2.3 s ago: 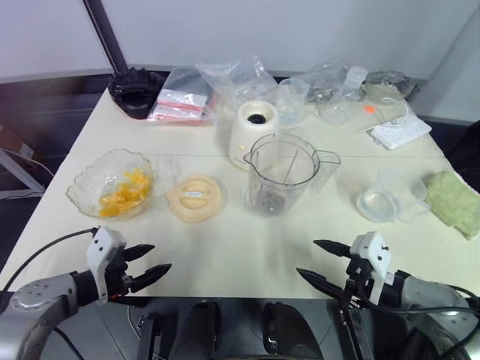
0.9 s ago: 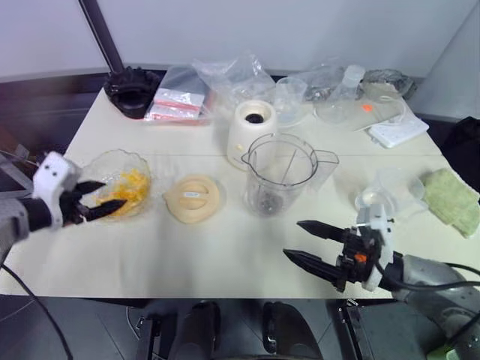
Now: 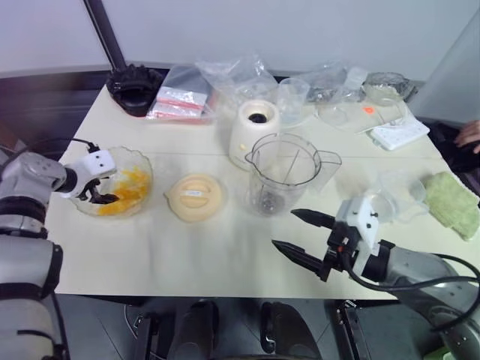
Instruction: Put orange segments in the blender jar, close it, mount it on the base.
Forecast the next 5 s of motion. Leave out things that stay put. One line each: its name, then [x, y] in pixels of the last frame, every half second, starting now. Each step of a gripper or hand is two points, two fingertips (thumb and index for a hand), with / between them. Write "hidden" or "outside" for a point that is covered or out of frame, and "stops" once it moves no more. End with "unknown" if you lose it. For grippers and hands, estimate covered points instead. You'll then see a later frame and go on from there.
orange segments: [129, 189] [129, 188] [129, 187] [128, 187] [126, 185] [125, 184] [125, 184] [127, 184] [128, 184] [128, 183] [124, 177]
left gripper: [103, 182]/[120, 199] [114, 184]/[127, 198] [120, 187]/[128, 197] [120, 188]/[122, 191] [111, 173]/[113, 176] [110, 164]/[112, 166] [118, 180]/[121, 183] [121, 189]/[123, 193] [124, 190]/[127, 195] [123, 189]/[125, 193] [107, 173]/[108, 176]
right gripper: [290, 211]/[271, 241] [287, 212]/[268, 241] [287, 213]/[267, 241] [287, 212]/[266, 241] [292, 210]/[272, 237] [300, 208]/[279, 233] [305, 208]/[284, 233] [307, 206]/[287, 231] [307, 205]/[287, 232] [305, 203]/[285, 233] [300, 206]/[282, 235]
human hand: [457, 139]/[457, 146] [465, 165]/[465, 172] [457, 174]/[461, 183] [445, 164]/[453, 178] [446, 166]/[455, 179] [458, 179]/[466, 191] outside outside outside outside outside

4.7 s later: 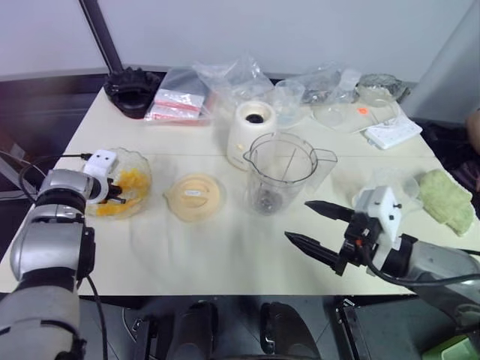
orange segments: [127, 183] [121, 173] [125, 171] [131, 176] [132, 178] [133, 178] [133, 178] [133, 180] [132, 182] [127, 181] [125, 183]
left gripper: [121, 188]/[122, 191] [97, 163]/[99, 166] [103, 160]/[105, 163] [107, 125]/[109, 128] [104, 135]/[107, 137] [140, 174]/[143, 177] [145, 177]/[147, 180] [145, 180]/[147, 183] [142, 182]/[143, 186] [125, 179]/[127, 183] [113, 159]/[115, 163]
right gripper: [304, 202]/[284, 232] [298, 208]/[280, 237] [301, 214]/[283, 243] [308, 214]/[290, 241] [308, 214]/[289, 239] [309, 205]/[292, 235] [309, 208]/[290, 236] [308, 207]/[289, 237] [307, 208]/[289, 238] [305, 207]/[287, 238] [302, 211]/[285, 241]

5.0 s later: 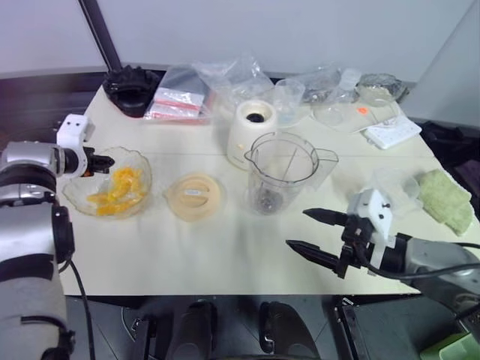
orange segments: [125, 183] [125, 183] [123, 183] [115, 181] [104, 173] [99, 167] [97, 141] [143, 97] [261, 105] [289, 139] [281, 172]
left gripper: [113, 159]/[115, 163] [130, 172]/[131, 176] [132, 177]/[133, 181] [119, 177]/[120, 181] [104, 170]/[105, 175] [101, 165]/[103, 169] [102, 140]/[104, 143] [148, 99]/[150, 102] [263, 106]/[266, 109] [295, 103]/[301, 112] [299, 74]/[312, 93]
right gripper: [302, 211]/[285, 241] [302, 213]/[285, 241] [304, 215]/[286, 242] [305, 217]/[287, 244] [305, 217]/[287, 244] [310, 214]/[292, 240] [318, 209]/[298, 234] [336, 199]/[313, 221] [360, 192]/[331, 211] [372, 191]/[339, 208] [381, 194]/[346, 208]

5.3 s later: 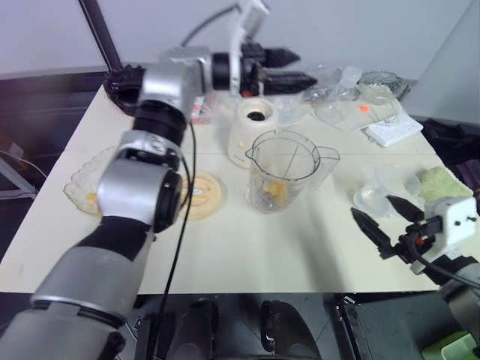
orange segments: [276, 192] [276, 192] [271, 191] [271, 191] [271, 191] [267, 190] [265, 189] [265, 189] [265, 189] [265, 189] [269, 190]
clear plastic measuring cup: [389, 192] [389, 192] [385, 188] [384, 187] [385, 186] [388, 158] [366, 113] [336, 93] [317, 99] [308, 103] [366, 75]
beige blender lid: [196, 196] [196, 196] [191, 197] stops
left gripper: [301, 57]/[318, 81] [246, 146]/[253, 180] [230, 169]/[239, 205] [222, 170]/[231, 205] [211, 176]/[220, 209] [195, 164]/[206, 194] [186, 146]/[200, 174] [184, 141]/[199, 167] [184, 144]/[200, 170] stops
right gripper: [386, 196]/[351, 208] [435, 211]/[397, 214] [435, 200]/[407, 203] [427, 195]/[401, 197] [413, 188]/[406, 191] [410, 161]/[404, 163] [395, 106]/[390, 109] [371, 74]/[366, 78] [343, 70]/[339, 73] [329, 66]/[325, 70] [394, 64]/[389, 68]

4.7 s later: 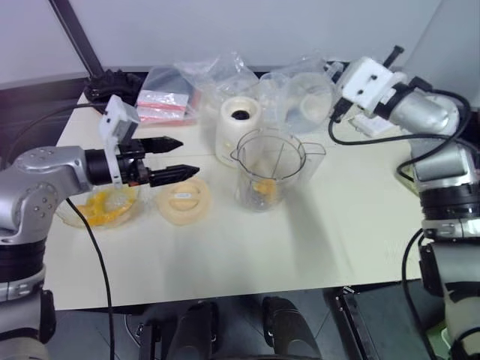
orange segments: [265, 189] [271, 191] [265, 189] [265, 189] [264, 189] [262, 189] [266, 189] [269, 190] [272, 191] [274, 191] [276, 192]
clear plastic measuring cup: [307, 103] [405, 56] [422, 146] [396, 164] [384, 172] [379, 173] [385, 177] [392, 182] [394, 184] stops
left gripper: [184, 143]/[200, 169] [187, 146]/[203, 172] [197, 151]/[213, 178] [194, 155]/[211, 181] [196, 162]/[211, 189] [193, 163]/[207, 190] [179, 167]/[194, 192] [171, 169]/[184, 194] [181, 176]/[190, 196] [191, 183]/[196, 198] [198, 189]/[199, 200]
right gripper: [328, 65]/[324, 69] [438, 64]/[433, 67] [449, 152]/[443, 155] [417, 169]/[411, 172] [410, 173]/[401, 176] [417, 178]/[394, 182] [420, 204]/[390, 206] [410, 233]/[374, 236] [385, 221]/[351, 229] [359, 209]/[328, 223] [339, 199]/[310, 218]
human hand: outside outside outside [468, 169]/[465, 176] [465, 170]/[466, 177] [474, 164]/[475, 173] outside outside outside outside outside

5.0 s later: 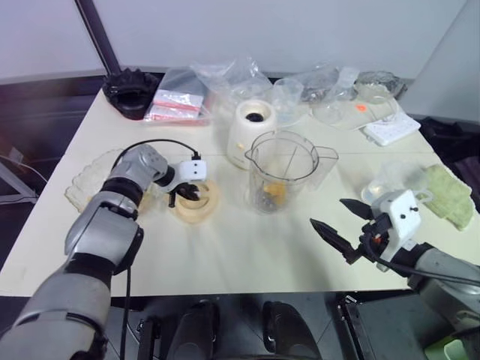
beige blender lid: [193, 200] [207, 113] [286, 97] [306, 118] [297, 142] [295, 148] [293, 150] [300, 154] [293, 156] stops
left gripper: [198, 189]/[199, 200] [210, 105]/[213, 116] [290, 81]/[291, 100] [313, 104]/[311, 122] [305, 131]/[302, 145] [303, 138]/[300, 152] [301, 139]/[298, 152] [306, 143]/[306, 156] [298, 146]/[297, 159] stops
right gripper: [339, 199]/[310, 218] [343, 182]/[314, 206] [353, 180]/[321, 198] [363, 184]/[327, 199] [373, 190]/[334, 203] [375, 193]/[334, 203] [371, 192]/[331, 199] [368, 190]/[328, 196] [365, 188]/[326, 195] [355, 181]/[322, 186] [337, 169]/[315, 174]

